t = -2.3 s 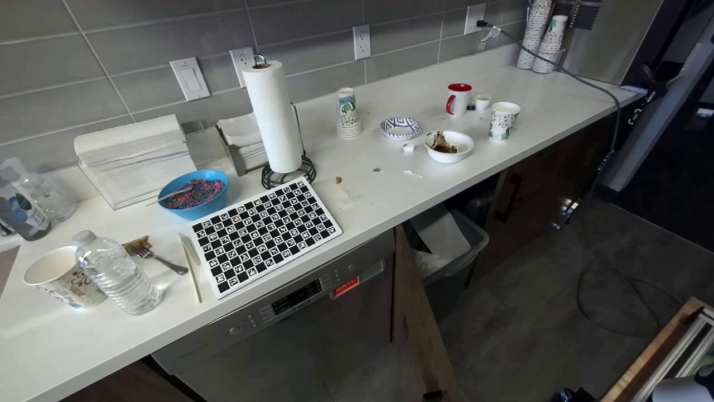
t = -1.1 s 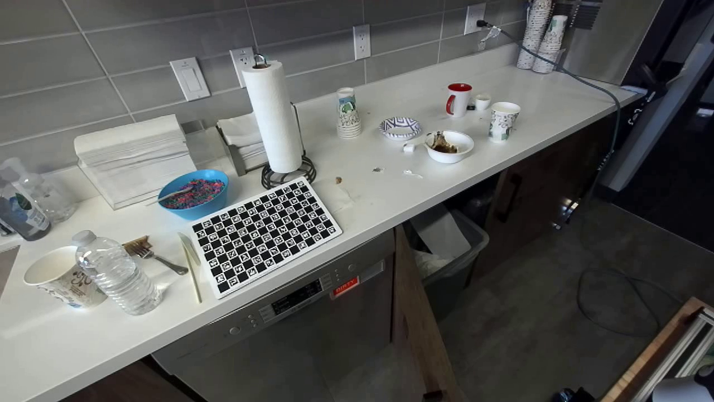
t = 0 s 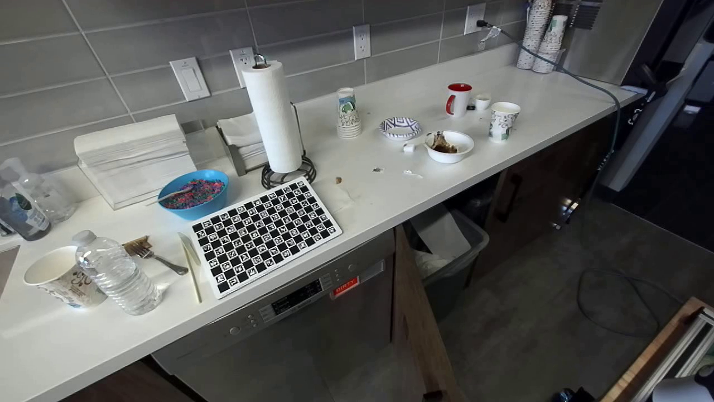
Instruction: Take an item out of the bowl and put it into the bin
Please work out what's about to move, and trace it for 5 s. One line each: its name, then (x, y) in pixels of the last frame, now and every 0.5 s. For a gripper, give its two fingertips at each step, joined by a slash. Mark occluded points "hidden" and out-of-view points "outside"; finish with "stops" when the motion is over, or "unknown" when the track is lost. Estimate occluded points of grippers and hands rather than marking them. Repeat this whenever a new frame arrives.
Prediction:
gripper: (689, 110)/(679, 126) (572, 106)/(554, 120) (510, 121)/(493, 136) (512, 117)/(490, 132) (496, 127)/(470, 137) (487, 130)/(461, 139) (482, 134)/(457, 141) (474, 140)/(458, 143) (465, 139)/(461, 139) (464, 134)/(462, 134) (469, 137)/(467, 138)

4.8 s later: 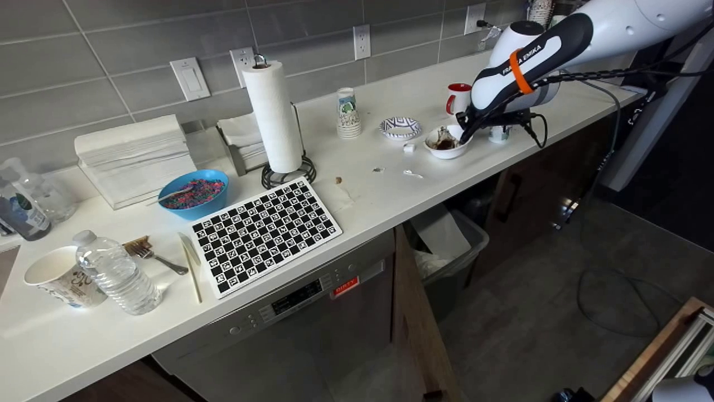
white paper bowl: (447, 141) (450, 148) (462, 172) (475, 197) (483, 179) (471, 159) (456, 155) stops
crumpled stained napkin: (451, 141) (454, 149) (466, 175) (479, 201) (488, 183) (476, 162) (460, 157) stops
gripper: (467, 136)/(465, 136) (468, 141)/(466, 141) (475, 155)/(473, 156) (486, 188)/(485, 188) (491, 170)/(490, 170) (489, 148)/(488, 148) (473, 148)/(470, 148) (475, 136)/(459, 135) (474, 132)/(453, 136) (464, 144)/(454, 148) (466, 150)/(457, 154)

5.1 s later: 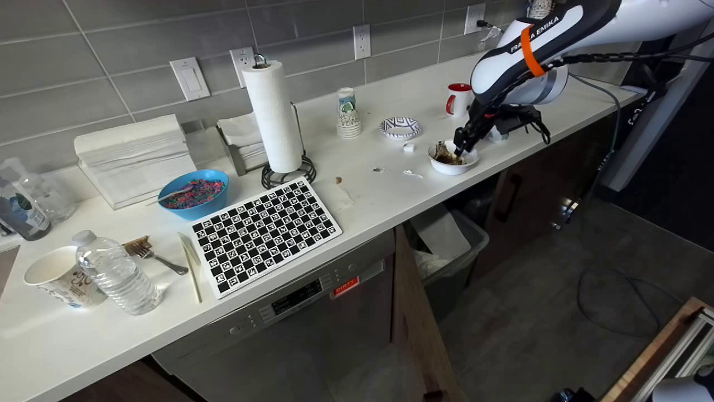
crumpled stained napkin: (456, 157) (456, 157) (456, 157) (456, 157) (456, 157) (455, 157) (454, 145) (461, 142) (469, 140) (483, 164) (500, 198)
gripper: (466, 151)/(457, 155) (464, 155)/(461, 156) (468, 155)/(460, 159) (467, 155)/(457, 160) (462, 159)/(457, 162) (459, 160)/(459, 161) (460, 141)/(459, 141) (462, 124)/(462, 124) (475, 128)/(475, 128) (487, 152)/(487, 152) (508, 192)/(508, 193)

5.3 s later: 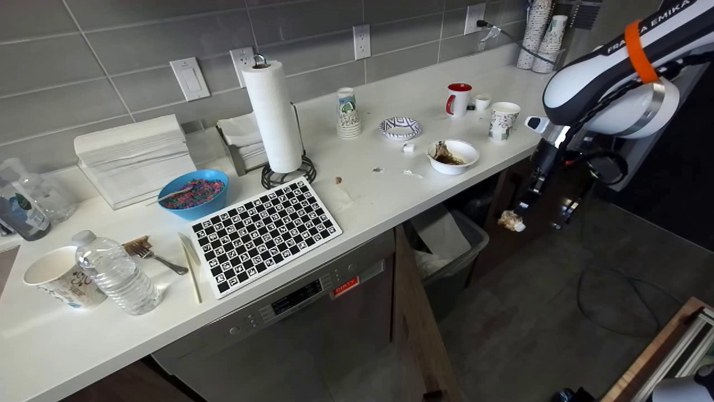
crumpled stained napkin: (511, 221) (508, 228) (503, 238) (481, 264) (461, 264) (442, 250) hidden hidden hidden hidden hidden
gripper: (518, 213)/(518, 213) (519, 219)/(519, 220) (509, 231)/(509, 231) (488, 258)/(488, 258) (466, 259)/(466, 259) (448, 248)/(448, 248) (439, 243)/(439, 243) (437, 239)/(432, 240) (445, 254)/(432, 258) (466, 262)/(449, 269) (489, 261)/(478, 274)

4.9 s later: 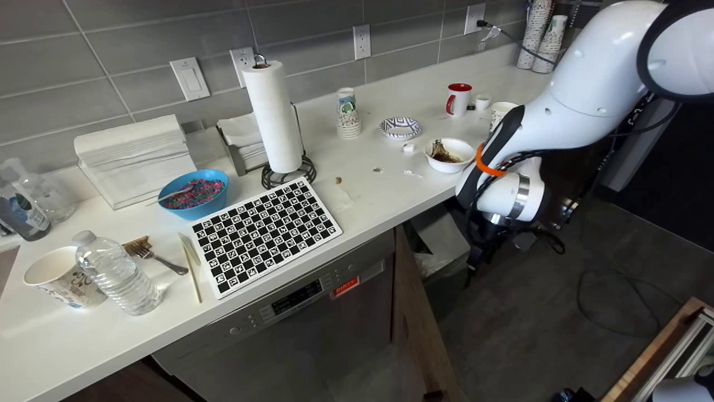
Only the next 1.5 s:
gripper: (484, 263)/(470, 275) (497, 246)/(488, 261) (504, 208)/(490, 225) (510, 183)/(493, 200)

